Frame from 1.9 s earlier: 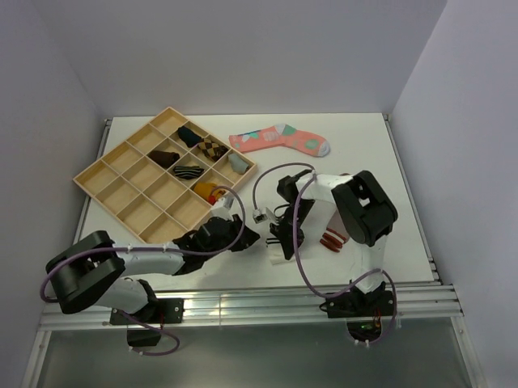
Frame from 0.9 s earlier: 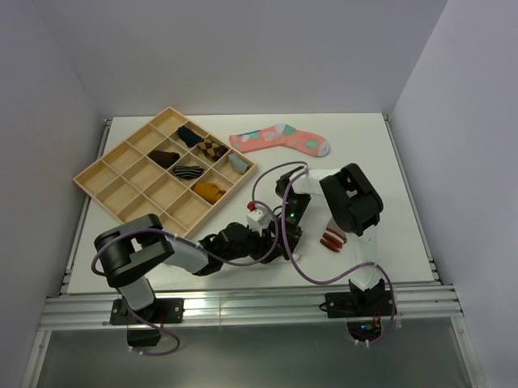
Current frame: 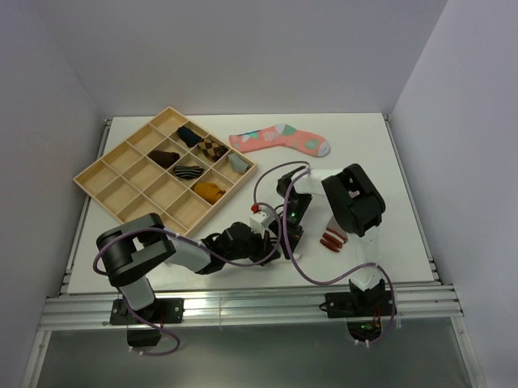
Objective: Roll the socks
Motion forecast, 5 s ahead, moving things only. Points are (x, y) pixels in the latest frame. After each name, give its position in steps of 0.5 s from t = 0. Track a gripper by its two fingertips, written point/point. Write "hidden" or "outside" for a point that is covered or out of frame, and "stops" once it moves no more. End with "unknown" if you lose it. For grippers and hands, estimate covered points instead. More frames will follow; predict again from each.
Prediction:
white sock with black stripes: (283, 250) (283, 250) (281, 249) (277, 249) hidden hidden (274, 256) (277, 255) (278, 256) stops
robot's left gripper: (280, 255)/(280, 255) (281, 257)/(281, 257) (277, 257)/(277, 257) (272, 261)/(272, 261) (271, 263)/(271, 263) (272, 264)/(272, 264) (266, 259)/(267, 259) (264, 245)/(265, 245) (263, 265)/(268, 267) (277, 256)/(284, 261) (273, 259)/(281, 266)
robot's right gripper: (287, 258)/(288, 257) (290, 248)/(293, 241) (302, 234)/(306, 225) (292, 257)/(290, 244) (282, 273)/(278, 262) (280, 270)/(277, 262) (280, 267)/(279, 266) (283, 265)/(283, 264) stops

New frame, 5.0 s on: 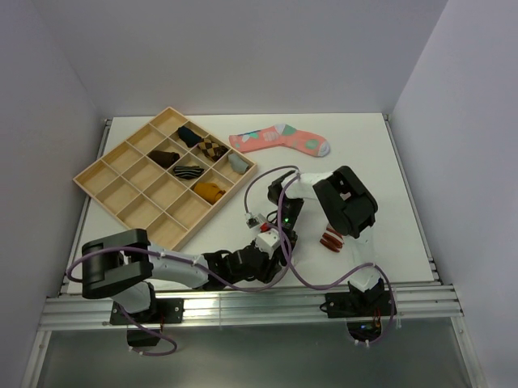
robot's left gripper: (273, 259)/(281, 266) (280, 261)/(281, 261) (284, 260)/(284, 260) (283, 260)/(283, 260) (284, 265)/(284, 265) (284, 266)/(284, 266) (284, 265)/(284, 265) (283, 263)/(283, 263) (271, 244)/(272, 244) (273, 245)/(278, 247) (280, 249)/(286, 254)
robot's right gripper: (284, 264)/(284, 264) (285, 264)/(285, 264) (286, 256)/(288, 250) (300, 228)/(303, 220) (303, 254)/(302, 243) (298, 270)/(294, 258) (294, 272)/(291, 262) (291, 267)/(291, 264) (287, 257)/(287, 255) stops

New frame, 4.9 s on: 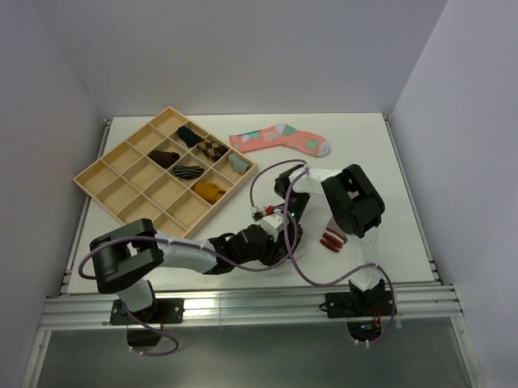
robot's left gripper: (279, 248)/(286, 253) (280, 251)/(285, 255) (284, 254)/(284, 254) (286, 252)/(286, 252) (285, 252)/(285, 252) (285, 255)/(285, 255) (285, 255)/(285, 255) (285, 254)/(285, 254) (271, 246)/(275, 245) (259, 243)/(265, 242) (266, 246)/(275, 249)
robot's right gripper: (289, 257)/(289, 256) (289, 257)/(289, 256) (288, 256)/(289, 252) (296, 231)/(300, 225) (309, 238)/(312, 229) (299, 257)/(297, 245) (296, 265)/(293, 254) (292, 259)/(291, 254) (287, 256)/(287, 253) stops

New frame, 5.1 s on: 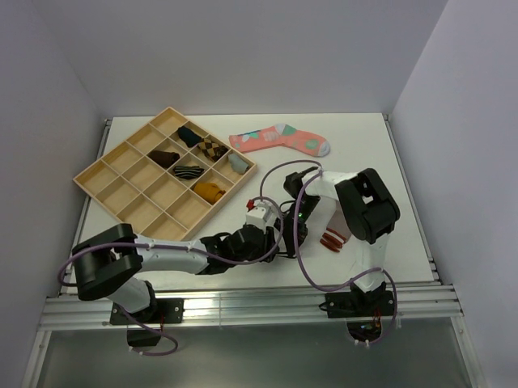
white sock with black stripes: (282, 250) (284, 251) (285, 253) (287, 254) (288, 255) (288, 255) (287, 252) (283, 247) (282, 246) (279, 242) (269, 229)
robot's left gripper: (268, 245)/(278, 248) (273, 256)/(282, 252) (270, 264)/(280, 254) (281, 262)/(289, 253) (281, 262)/(287, 255) (278, 260)/(285, 252) (274, 255)/(281, 247) (268, 244)/(274, 235) (271, 240)/(274, 236) (272, 235)/(273, 234) (262, 226)/(263, 225)
robot's right gripper: (290, 255)/(290, 254) (291, 256)/(291, 254) (291, 256)/(292, 255) (291, 256)/(292, 255) (291, 256)/(292, 255) (291, 256)/(292, 254) (289, 253)/(290, 252) (283, 248)/(284, 247) (282, 247)/(283, 246) (284, 241)/(288, 237) (314, 210)/(321, 203)

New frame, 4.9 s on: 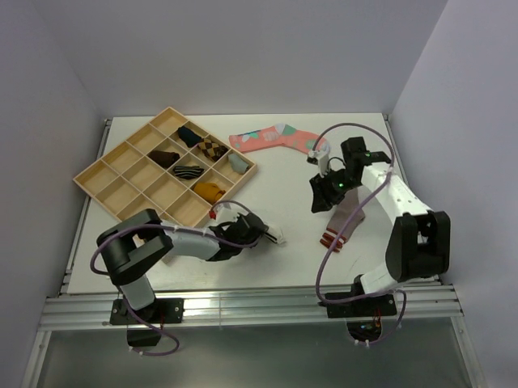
white sock with black stripes: (274, 236) (233, 183) (165, 153) (154, 171) (151, 174) (149, 175) (146, 176) (145, 176) (143, 175) hidden hidden
robot's left gripper: (264, 228)/(265, 227) (233, 179)/(235, 178) (150, 143)/(151, 142) (147, 170)/(148, 168) (148, 174)/(149, 172) (144, 175)/(145, 173) (138, 176)/(139, 175) (135, 181)/(141, 173) (132, 165)/(139, 156) (163, 135)/(172, 127) (198, 147)/(207, 140)
robot's right gripper: (312, 211)/(318, 205) (320, 209)/(326, 203) (323, 205)/(329, 199) (323, 207)/(330, 200) (324, 212)/(331, 205) (327, 213)/(333, 206) (328, 214)/(334, 207) (328, 214)/(335, 207) (330, 215)/(337, 207) (340, 241)/(347, 230) (338, 248)/(345, 234)

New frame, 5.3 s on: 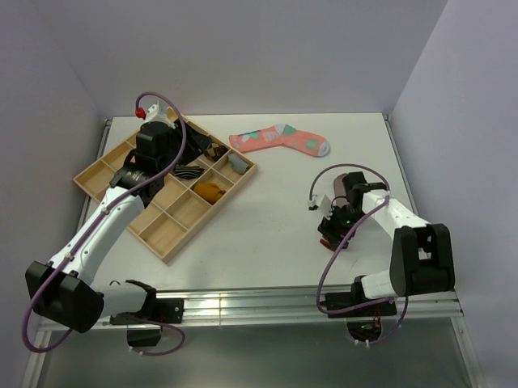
taupe sock with red-striped cuff: (344, 213) (343, 214) (343, 215) (342, 215) (341, 215) (336, 211) (313, 206) (303, 213) stops
robot's right gripper: (332, 249)/(338, 234) (327, 249)/(333, 234) (328, 251)/(334, 236) (330, 255)/(335, 240) (331, 255)/(335, 245) (328, 247)/(330, 241) (299, 241)/(300, 236) (288, 251)/(289, 242) (289, 252)/(291, 241) (288, 256)/(290, 246) (291, 252)/(292, 248)

